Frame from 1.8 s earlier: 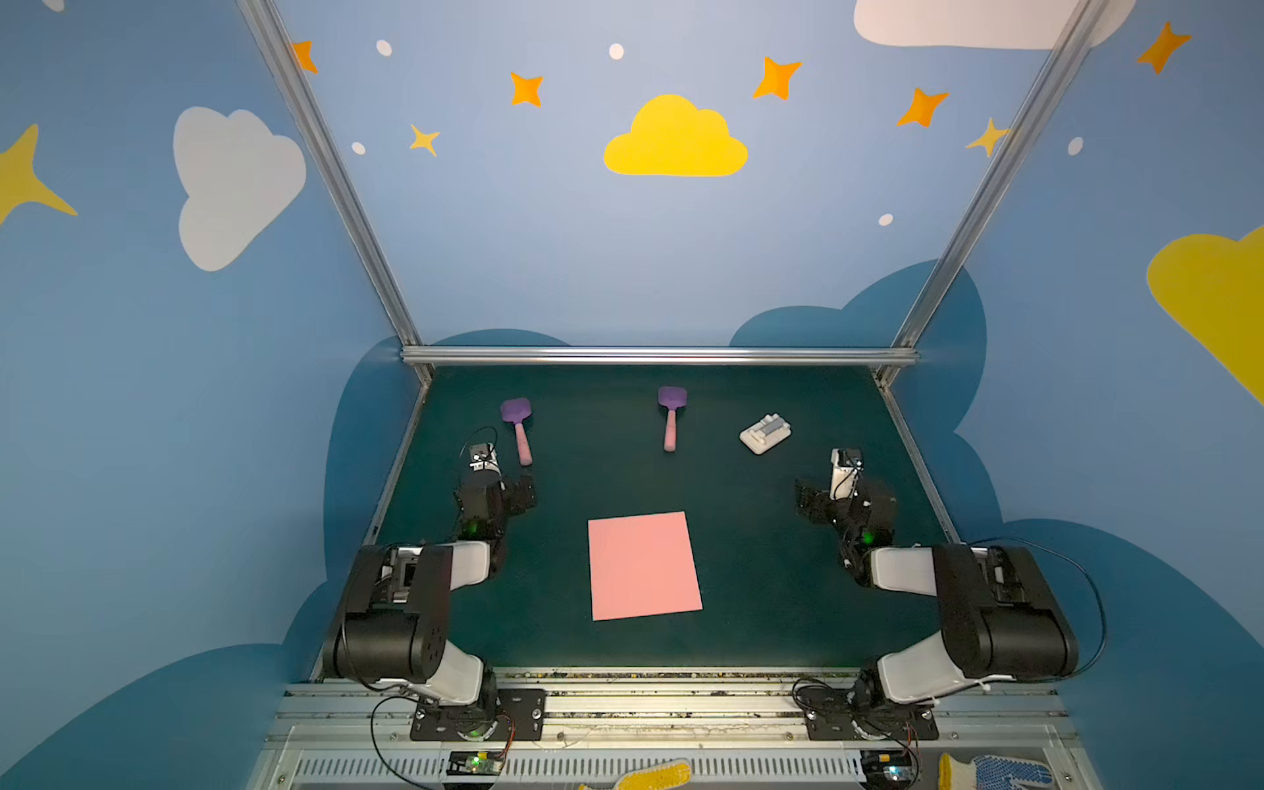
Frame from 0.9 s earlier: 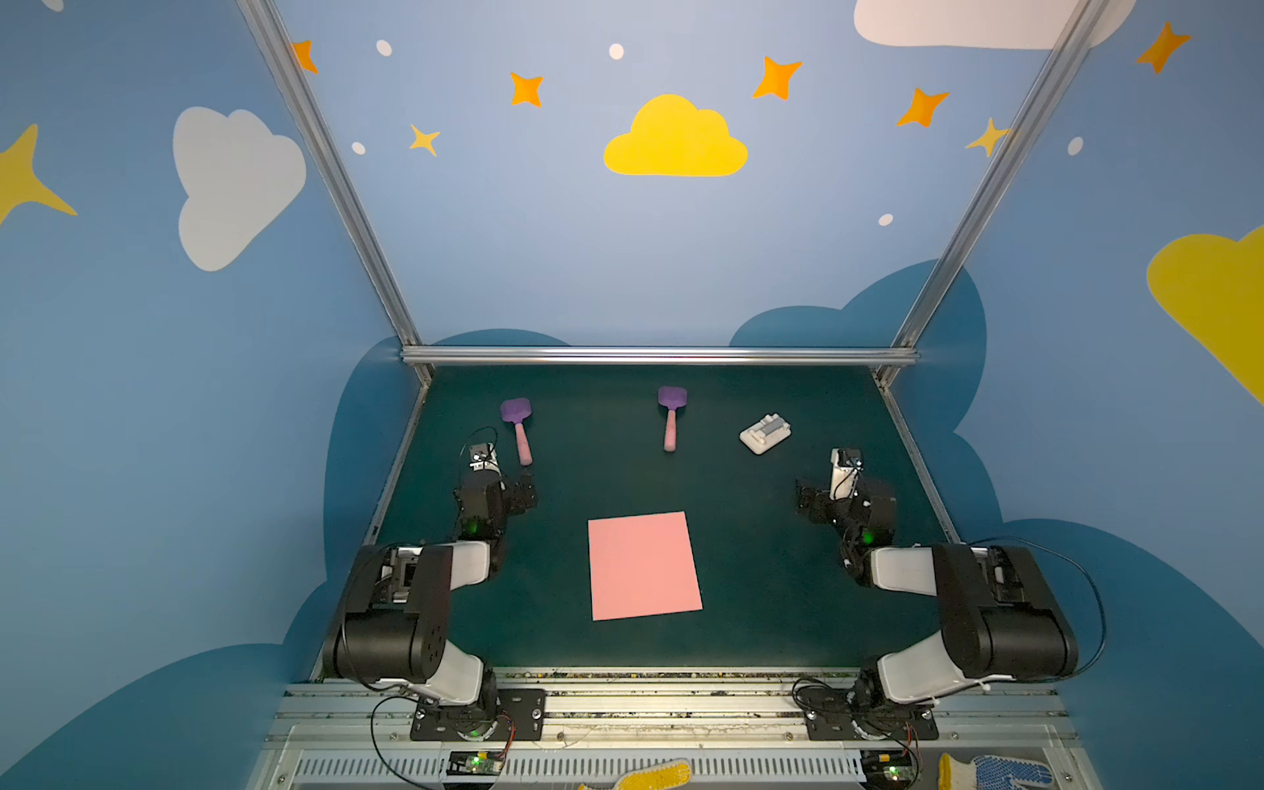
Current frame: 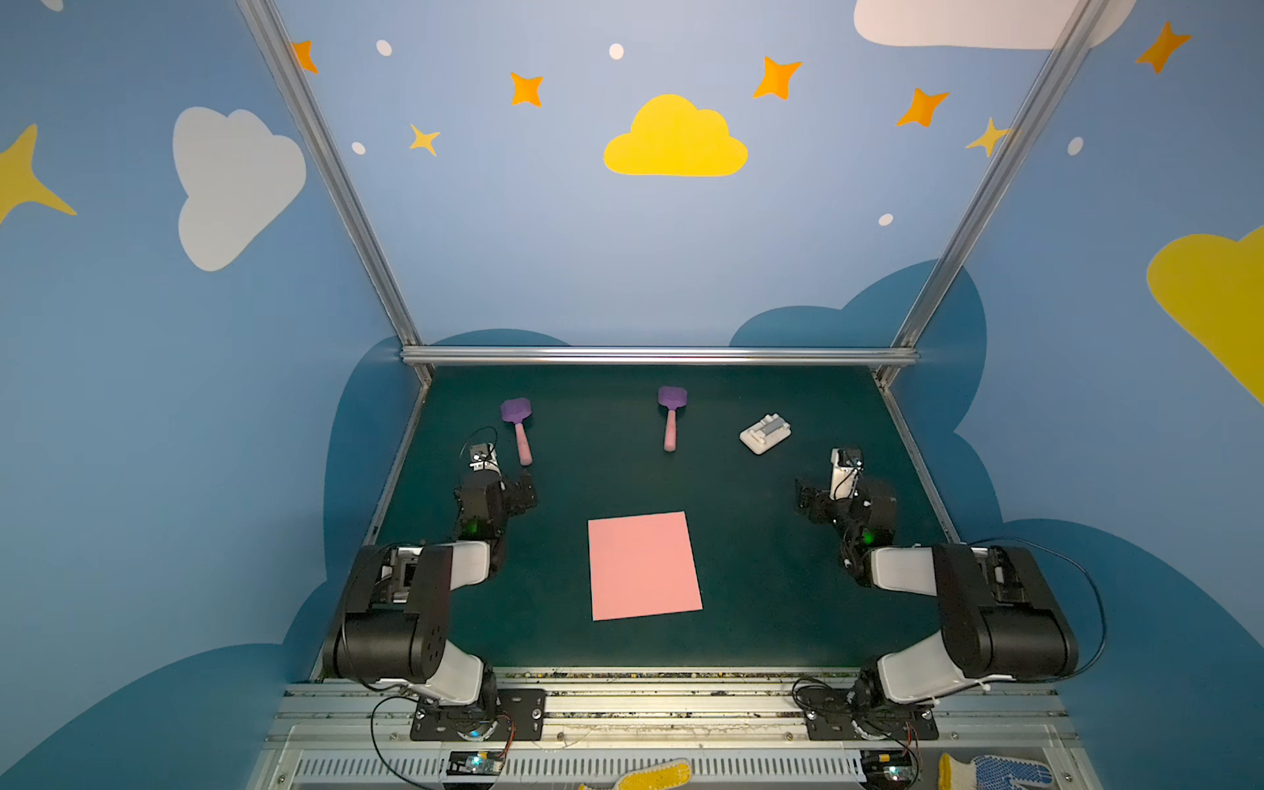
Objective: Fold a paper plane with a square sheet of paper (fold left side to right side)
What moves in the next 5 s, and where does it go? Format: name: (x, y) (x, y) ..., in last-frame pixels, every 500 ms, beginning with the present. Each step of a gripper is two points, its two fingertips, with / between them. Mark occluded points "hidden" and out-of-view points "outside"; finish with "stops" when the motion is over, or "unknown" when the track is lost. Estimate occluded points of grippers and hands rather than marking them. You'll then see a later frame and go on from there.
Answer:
robot's left gripper: (479, 479)/(525, 474) (472, 443)/(520, 429) (552, 532)/(597, 518) (578, 568)/(624, 559) (613, 563)/(660, 559) (602, 546)/(650, 545) (590, 575)/(637, 571) stops
robot's right gripper: (799, 480)/(842, 479) (842, 419)/(886, 435) (771, 466)/(804, 480) (741, 517)/(773, 530) (744, 537)/(777, 550) (715, 534)/(741, 543) (681, 512)/(698, 515) (671, 514)/(686, 516) (666, 525)/(682, 525) (678, 528)/(695, 528) (674, 510)/(690, 510)

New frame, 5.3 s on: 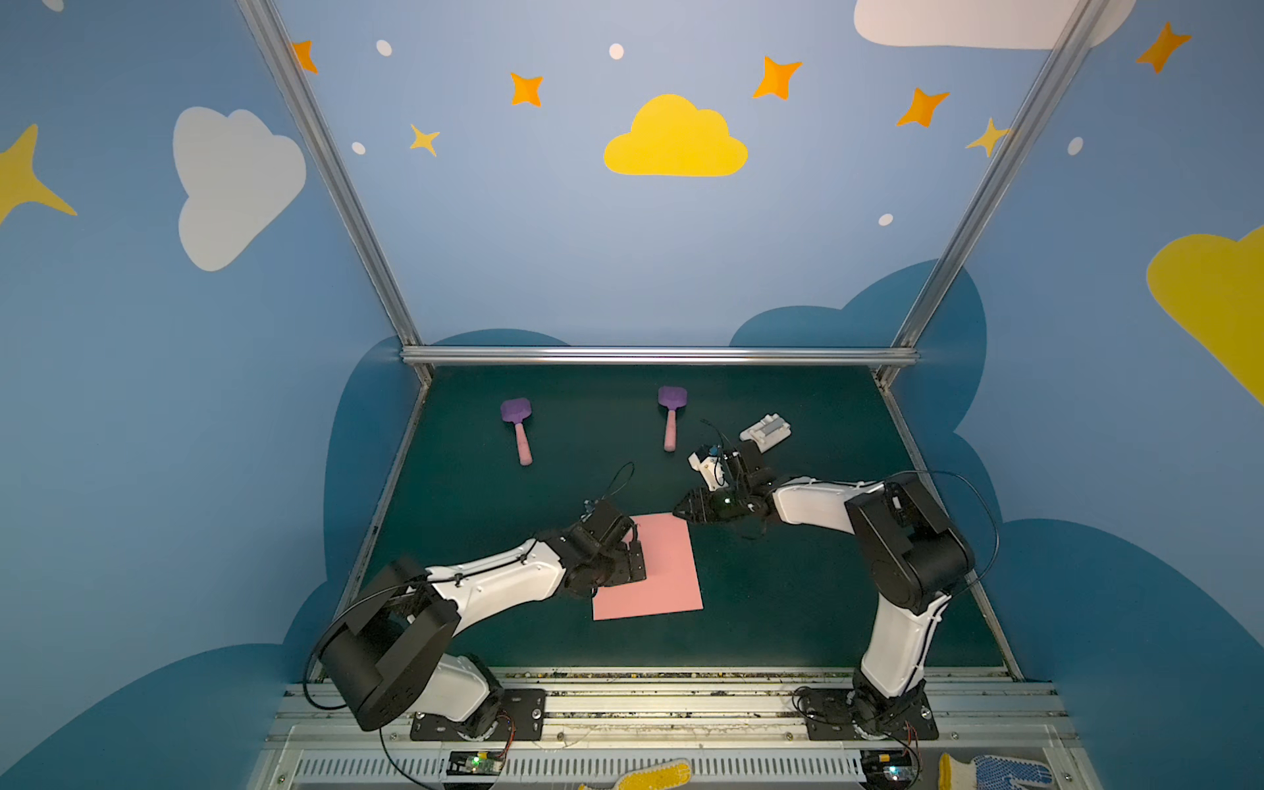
robot's right gripper: (674, 516)/(689, 515) (664, 529)/(677, 527) (681, 562)/(696, 565) (700, 605)/(717, 611) (674, 593)/(690, 601) (675, 562)/(690, 571) (676, 564)/(689, 572) (680, 547)/(695, 555) (690, 504)/(706, 508) (677, 508)/(691, 508) (672, 513)/(684, 512)

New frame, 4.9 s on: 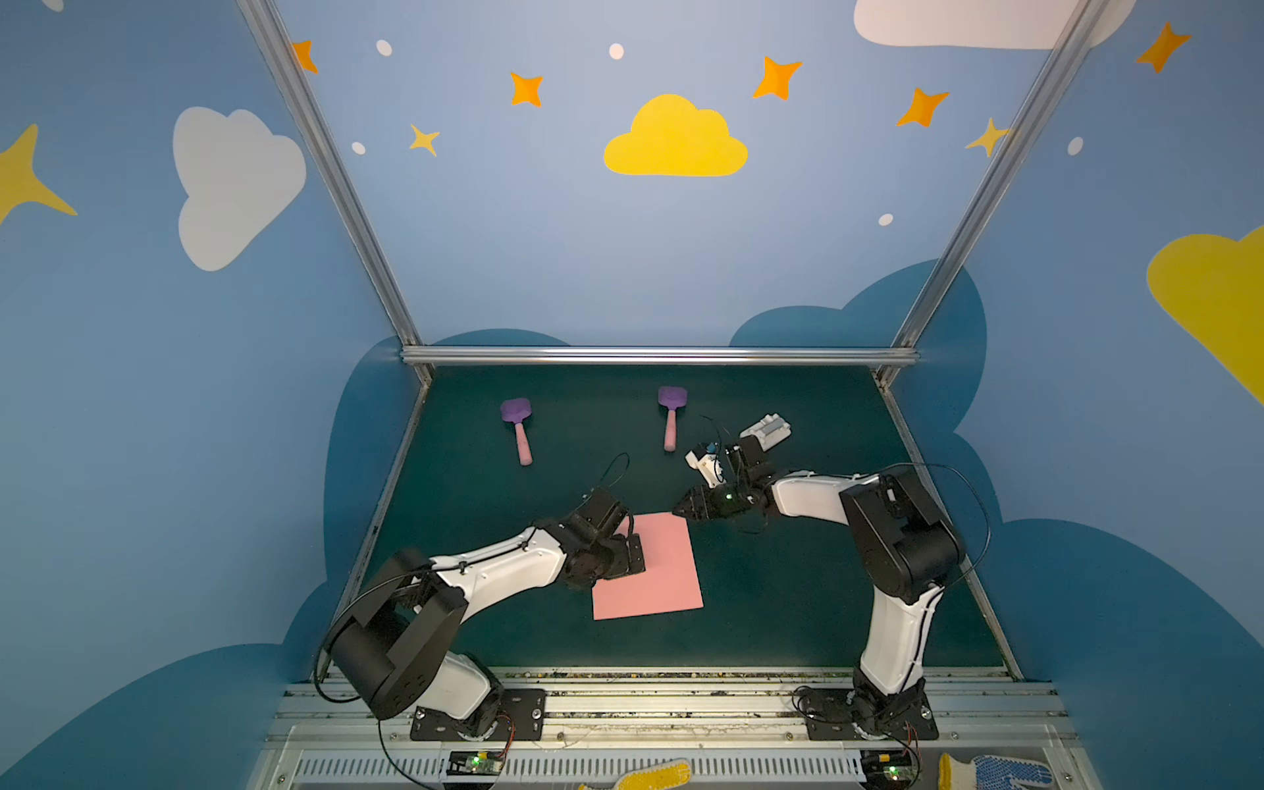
pink square paper: (644, 565) (644, 565) (644, 567) (639, 571) (638, 572) (641, 568) (644, 563) (642, 561) (652, 518) (663, 475) (677, 444)
robot's left gripper: (597, 570)/(642, 563) (597, 570)/(642, 564) (597, 571)/(642, 564) (597, 571)/(642, 564) (597, 571)/(642, 564) (597, 571)/(642, 564) (597, 571)/(642, 564) (596, 565)/(641, 558) (588, 507)/(623, 489) (610, 455)/(634, 443) (629, 461)/(645, 449)
robot's right gripper: (673, 512)/(684, 511) (669, 519)/(679, 518) (664, 528)/(674, 529) (664, 548)/(675, 551) (671, 564)/(683, 568) (671, 553)/(683, 562) (671, 541)/(680, 552) (676, 544)/(676, 544) (676, 457)/(676, 457) (679, 430)/(679, 430) (699, 420)/(699, 420)

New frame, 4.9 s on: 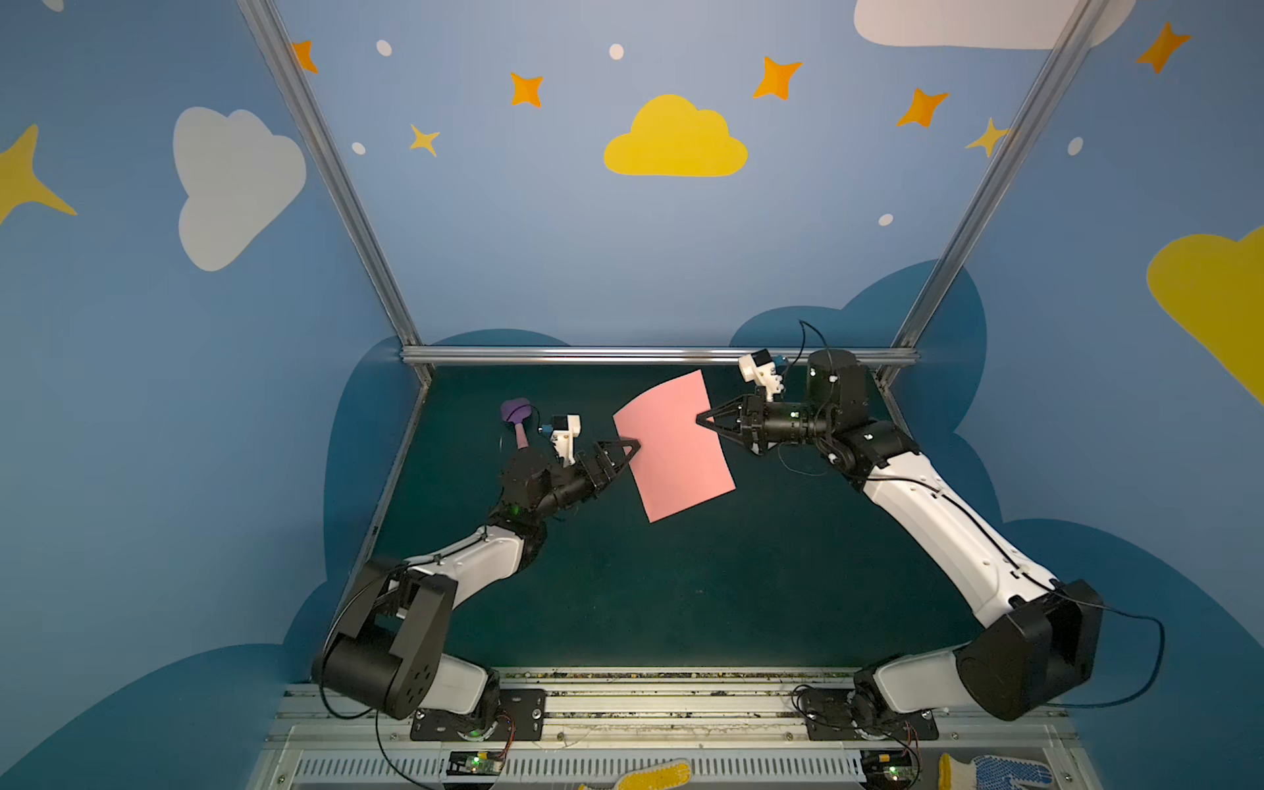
pink square paper: (673, 444) (699, 440) (687, 423) (675, 410) (673, 406) (685, 418) (689, 421) (692, 419) (701, 434) (705, 455) (700, 468)
robot's left gripper: (623, 460)/(639, 448) (647, 457)/(654, 448) (643, 458)/(656, 446) (635, 420)/(640, 412) (637, 411)/(637, 402) (630, 393)/(624, 384) (648, 408)/(643, 398) (653, 416)/(651, 406) (663, 426)/(663, 414) (672, 428)/(673, 420) (664, 457)/(671, 447)
robot's right gripper: (697, 419)/(697, 419) (722, 425)/(722, 425) (705, 410)/(705, 410) (680, 381)/(680, 381) (693, 374)/(693, 374) (722, 402)/(722, 402) (722, 401)/(722, 401) (717, 408)/(717, 408) (720, 406)/(720, 406) (721, 426)/(721, 426) (720, 431)/(720, 431)

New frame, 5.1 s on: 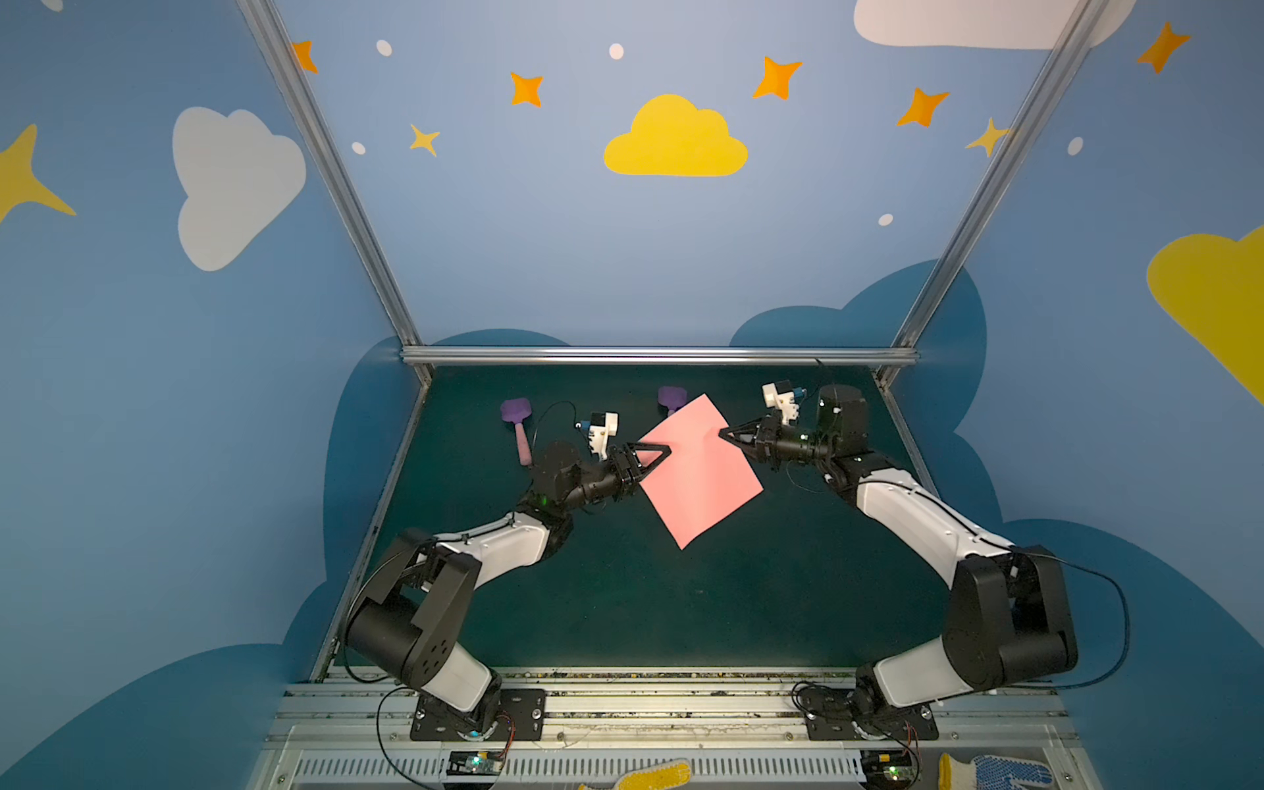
pink square paper: (699, 470) (696, 485) (672, 524) (653, 562) (645, 563) (642, 563) (661, 563) stops
robot's left gripper: (663, 460)/(669, 452) (664, 467)/(665, 466) (660, 487)/(660, 487) (634, 525)/(634, 525) (622, 525)/(622, 525) (619, 531)/(637, 528) (647, 524)/(668, 515) stops
robot's right gripper: (720, 433)/(720, 433) (726, 451)/(726, 451) (749, 506)/(764, 521) (710, 542)/(718, 546) (678, 540)/(678, 540) (672, 541)/(672, 541) (671, 541)/(671, 541) (670, 541)/(670, 541) (674, 526)/(674, 526) (683, 523)/(698, 532) (663, 534)/(678, 543)

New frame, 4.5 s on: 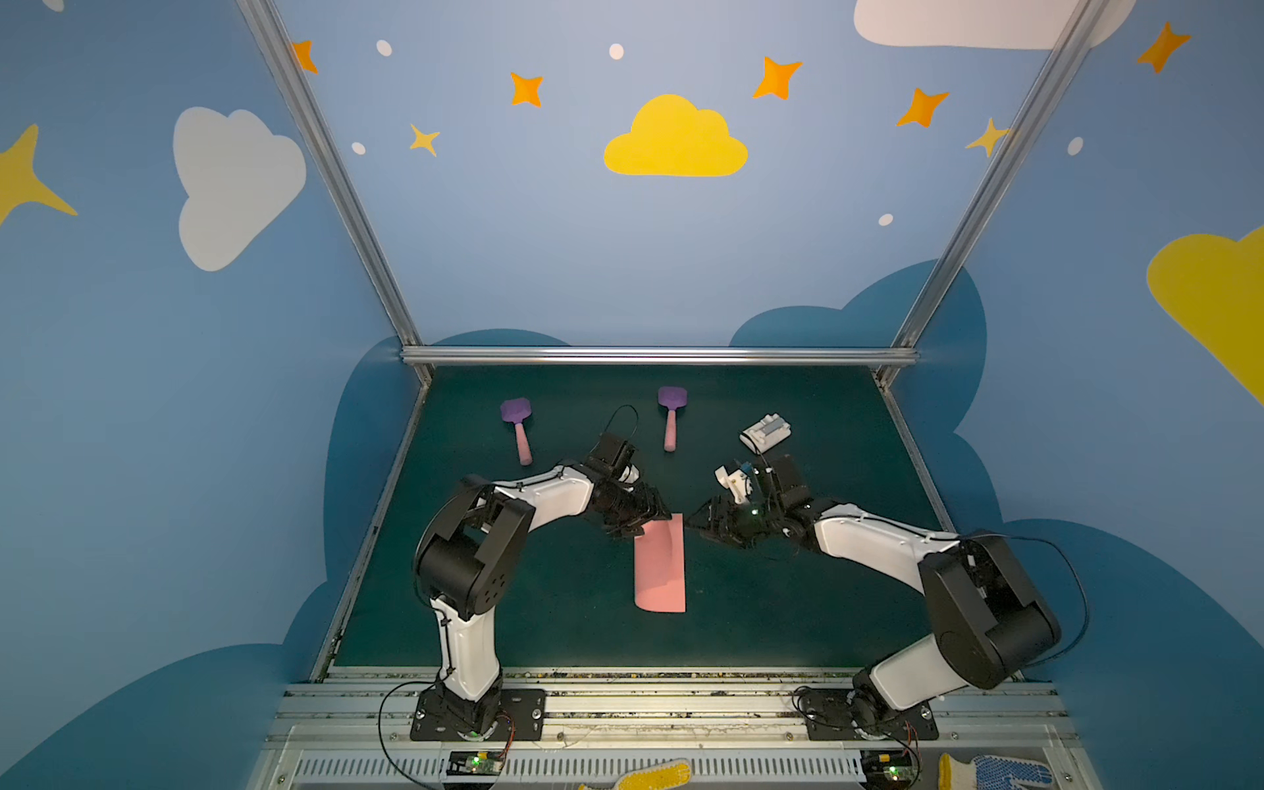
robot's left gripper: (645, 527)/(670, 516) (644, 528)/(670, 517) (643, 521)/(674, 508) (617, 495)/(653, 478) (606, 544)/(641, 524) (613, 536)/(646, 516) (630, 529)/(658, 507) (641, 527)/(666, 505) (642, 524)/(668, 503) (657, 524)/(684, 503) (629, 517)/(655, 494)
robot's right gripper: (685, 523)/(699, 531) (663, 533)/(678, 542) (666, 540)/(666, 540) (662, 536)/(662, 536) (654, 537)/(662, 543) (655, 535)/(656, 536) (648, 532)/(648, 532) (648, 533)/(648, 533) (644, 524)/(644, 524) (639, 531)/(639, 531) (656, 529)/(662, 539)

